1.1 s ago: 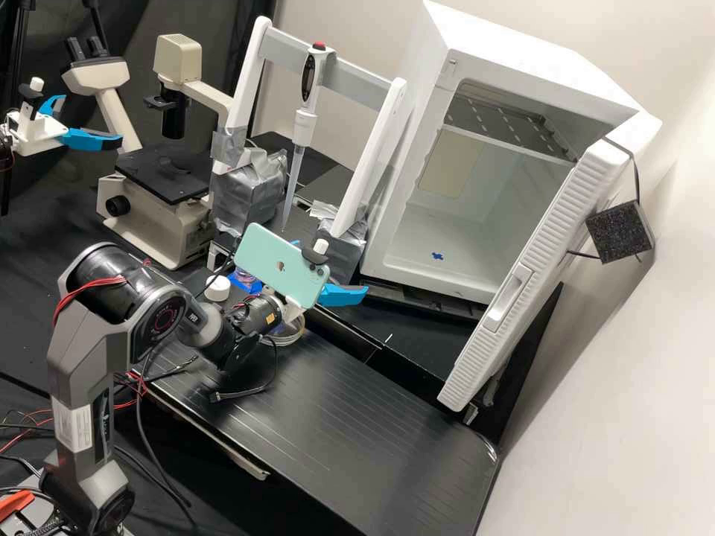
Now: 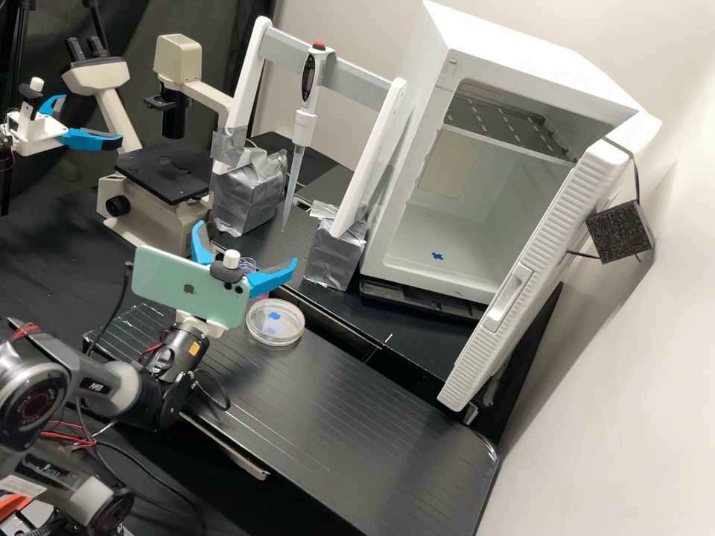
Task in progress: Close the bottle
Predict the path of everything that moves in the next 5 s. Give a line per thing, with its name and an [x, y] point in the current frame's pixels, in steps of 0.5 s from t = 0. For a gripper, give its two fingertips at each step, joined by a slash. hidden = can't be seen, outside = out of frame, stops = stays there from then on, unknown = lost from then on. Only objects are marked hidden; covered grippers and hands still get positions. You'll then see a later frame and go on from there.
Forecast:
white bottle cap: [217, 288] [217, 288] [217, 288] [217, 288] [217, 288] [217, 288] [217, 287] [218, 286] [221, 278] [231, 258] [244, 239]
robot's right gripper: [296, 268]/[200, 229] [260, 272]/[162, 247] [264, 281]/[170, 254] [239, 269]/[203, 259] [231, 268]/[218, 265] [234, 267]/[221, 264] [233, 271]/[220, 267] [234, 272]/[221, 268] [234, 272]/[222, 268] [243, 248]/[230, 244] [259, 230]/[247, 226]

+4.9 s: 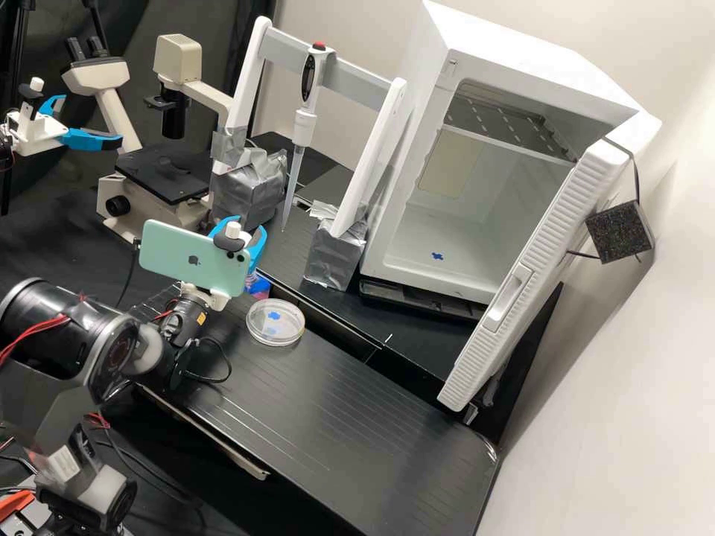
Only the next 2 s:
white bottle cap: [244, 237] [244, 246] [245, 250] [248, 252] [250, 254]
robot's right gripper: [258, 230]/[246, 225] [253, 236]/[241, 232] [260, 246]/[248, 242] [264, 245]/[253, 241] [299, 265]/[215, 234]

